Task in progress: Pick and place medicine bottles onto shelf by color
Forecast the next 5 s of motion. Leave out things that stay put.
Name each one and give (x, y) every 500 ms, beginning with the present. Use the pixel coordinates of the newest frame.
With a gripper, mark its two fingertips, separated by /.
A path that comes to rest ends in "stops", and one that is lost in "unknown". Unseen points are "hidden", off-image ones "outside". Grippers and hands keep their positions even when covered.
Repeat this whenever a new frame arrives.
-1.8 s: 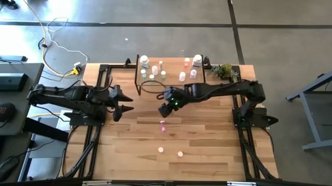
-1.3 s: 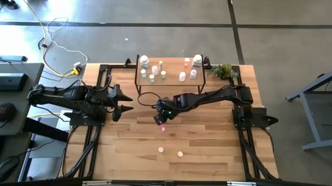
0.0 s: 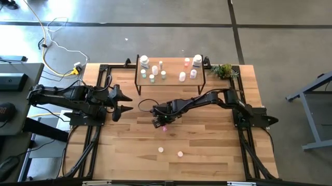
pink bottle with white cap: (164, 126) (164, 121) (153, 110) (142, 98) (140, 96) (139, 95) (140, 97) (143, 102) (147, 105) (150, 105) (150, 104)
robot's left gripper: (133, 101)/(133, 108) (133, 101)/(133, 108) (135, 100)/(135, 108) (139, 98)/(139, 104) (143, 96)/(143, 102) (144, 98)/(144, 101) (144, 100)/(144, 102) (143, 105)/(142, 108) (150, 107)/(149, 111) (153, 106)/(152, 110) (153, 105)/(153, 109)
robot's right gripper: (161, 123)/(165, 122) (160, 121)/(163, 120) (150, 107)/(152, 105) (140, 99)/(142, 97) (138, 98)/(139, 95) (138, 97)/(139, 95) (139, 104)/(141, 99) (146, 107)/(147, 100) (146, 107)/(147, 100) (148, 108)/(149, 102) (148, 106)/(149, 103)

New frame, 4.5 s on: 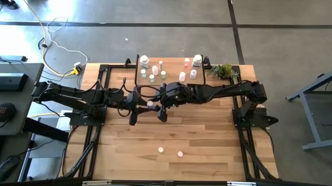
pink bottle with white cap: (150, 105) (150, 104) (150, 104) (157, 88) (167, 59) (170, 52) (168, 59) (170, 62) (171, 64) hidden hidden
robot's left gripper: (153, 106)/(152, 110) (153, 105)/(153, 109) (153, 103)/(153, 110) (151, 91)/(153, 99) (150, 80)/(153, 88) (147, 71)/(151, 78) stops
robot's right gripper: (148, 108)/(149, 102) (148, 106)/(149, 103) (148, 106)/(149, 103) (154, 91)/(155, 88) (165, 60)/(167, 57) (167, 52)/(169, 49) (166, 60)/(168, 58) (168, 63)/(170, 61) (168, 64)/(171, 62) (170, 65)/(173, 62) (172, 62)/(175, 58)

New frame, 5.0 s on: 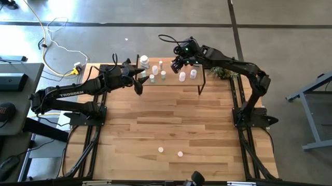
coral bottle with white cap: (180, 154) (180, 154) (180, 154) (180, 154) hidden hidden hidden hidden hidden hidden (174, 85)
robot's left gripper: (145, 70)/(149, 76) (151, 85)/(153, 93) (150, 109)/(149, 118) (146, 123)/(144, 131) (145, 126)/(143, 135) (144, 126)/(142, 135) (144, 126)/(142, 135) (144, 126)/(142, 135) (144, 126)/(142, 135) (144, 124)/(143, 133) (146, 108)/(147, 116)
robot's right gripper: (172, 62)/(175, 58) (171, 78)/(174, 75) (175, 108)/(178, 104) (179, 130)/(183, 125) (183, 152)/(184, 144) (179, 158)/(179, 150) (179, 158)/(180, 151) (180, 156)/(180, 151) (177, 154)/(178, 151) (170, 133)/(170, 130) (172, 96)/(174, 93)

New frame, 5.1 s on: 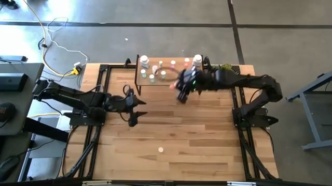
coral bottle with white cap: (174, 85) (183, 66) (191, 48) (190, 50) (190, 57) hidden hidden hidden hidden hidden hidden
robot's left gripper: (146, 104)/(148, 113) (145, 93)/(148, 100) (144, 87)/(147, 95) stops
robot's right gripper: (174, 89)/(176, 85) (189, 60)/(191, 57) (192, 50)/(194, 47) (191, 47)/(194, 44) (189, 60)/(191, 57) (191, 67)/(193, 65) (190, 69)/(192, 67) stops

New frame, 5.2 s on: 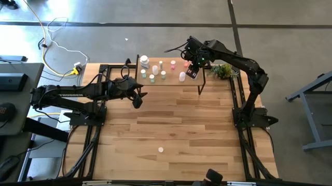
yellow-green bottle with white cap: (161, 150) (161, 150) (161, 150) (161, 150) (161, 150) (161, 150) (161, 150) (161, 150) (161, 150) (164, 143) (165, 118)
robot's left gripper: (144, 86)/(147, 93) (144, 86)/(147, 93) (147, 90)/(150, 98) (152, 111)/(152, 120) (157, 130)/(155, 139) (160, 139)/(157, 148) (162, 144)/(160, 152) (163, 146)/(161, 154) (163, 148)/(162, 153) (165, 145)/(164, 150) (169, 118)/(169, 123)
robot's right gripper: (191, 70)/(194, 66) (190, 66)/(193, 62) (189, 64)/(192, 60) (180, 67)/(184, 63) (174, 76)/(178, 72) (174, 78)/(178, 74) (174, 78)/(178, 74) (174, 78)/(178, 74) (174, 78)/(178, 74) (174, 78)/(178, 74) (177, 72)/(181, 68)

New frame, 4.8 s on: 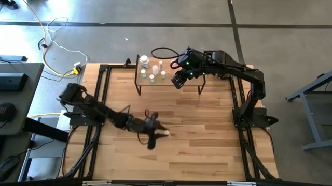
yellow-green bottle with white cap: (167, 133) (162, 96) (166, 87) (171, 78) (174, 71) (173, 75) stops
robot's left gripper: (169, 132)/(169, 136) (164, 95)/(165, 99) (157, 64)/(159, 68) (168, 62)/(170, 65) (174, 69)/(176, 72) (173, 72)/(175, 74) (173, 73)/(175, 76) (171, 73)/(174, 75) (172, 74)/(175, 78) (172, 72)/(176, 77) (172, 69)/(176, 74)
robot's right gripper: (174, 77)/(178, 73) (180, 65)/(184, 62) (181, 62)/(186, 58) (185, 60)/(189, 57) (188, 57)/(193, 53) stops

